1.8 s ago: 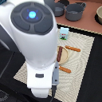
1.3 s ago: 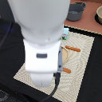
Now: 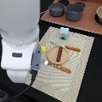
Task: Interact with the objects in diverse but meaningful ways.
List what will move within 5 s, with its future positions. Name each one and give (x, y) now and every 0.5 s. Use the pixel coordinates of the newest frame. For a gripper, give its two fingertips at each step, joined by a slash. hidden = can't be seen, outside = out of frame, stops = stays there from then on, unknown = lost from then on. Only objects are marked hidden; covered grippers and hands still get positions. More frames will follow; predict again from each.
orange bread loaf: hidden hidden (19, 65) (19, 64) (20, 66) (21, 68) stops
gripper: (26, 64)/(27, 53) (20, 68)/(22, 57) (16, 69)/(18, 59) (17, 66)/(19, 57) (18, 69)/(20, 60) (17, 72)/(21, 58) (18, 72)/(22, 57) (28, 57)/(29, 43) (37, 50)/(36, 37) (34, 51)/(37, 39) (32, 49)/(38, 38)

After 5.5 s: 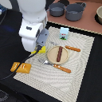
yellow butter box: (38, 50) (38, 50) (38, 50) (38, 50) (37, 50) (35, 51) (35, 51) (37, 47) (43, 37) (48, 34) (51, 37)
gripper: (35, 47)/(40, 35) (39, 45)/(43, 34) (40, 46)/(42, 35) (40, 47)/(43, 36) (39, 51)/(41, 40) (38, 53)/(40, 43) (38, 53)/(39, 47) (41, 48)/(41, 44) (45, 35)/(45, 30) (51, 33)/(51, 29) (53, 37)/(54, 32)

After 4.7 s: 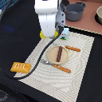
yellow butter box: (50, 34) (51, 40) (48, 51) (47, 58) hidden hidden hidden (47, 74) stops
gripper: (52, 34)/(52, 29) (54, 40)/(55, 35) (54, 52)/(55, 46) (53, 66)/(55, 60) (50, 73)/(53, 67) (47, 76)/(50, 70) (45, 84)/(53, 69) (51, 68)/(63, 54) (58, 54)/(74, 46) (63, 48)/(80, 43) (63, 45)/(80, 41)

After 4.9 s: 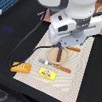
brown sausage: (60, 54) (60, 54) (60, 54) (60, 54) (60, 54) (60, 54) (62, 53) (65, 42) (59, 29) (53, 31) (45, 37)
gripper: (63, 45)/(80, 42) (62, 45)/(78, 43) (57, 47)/(74, 46) (55, 49)/(70, 48) (53, 50)/(68, 50) (55, 51)/(64, 51) (59, 51)/(61, 51) (63, 39)/(66, 39) (57, 26)/(60, 26) (50, 27)/(53, 27) (43, 34)/(46, 34)

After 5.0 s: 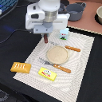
brown sausage: (46, 37) (39, 42) (41, 42) (42, 43) (41, 46) stops
gripper: (44, 33)/(47, 33) (37, 39)/(40, 39) (39, 39)/(42, 39) (40, 40)/(42, 40) (37, 43)/(43, 42) (33, 44)/(46, 43) (28, 33)/(43, 31) (21, 31)/(36, 27) (16, 39)/(28, 31) (10, 47)/(19, 36) (8, 55)/(15, 42)

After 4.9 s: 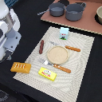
orange bread loaf: (21, 68) (21, 68) (21, 68) (21, 68) (21, 68) (21, 68) (24, 63) (29, 56) (34, 48) (41, 45) (50, 45)
gripper: (7, 55)/(14, 42) (15, 57)/(20, 43) (16, 63)/(22, 49) (15, 69)/(21, 54) (16, 70)/(21, 56) (18, 72)/(22, 58) (18, 71)/(21, 62) (18, 69)/(21, 61) (28, 55)/(29, 47) (45, 41)/(44, 34) (57, 36)/(54, 29)

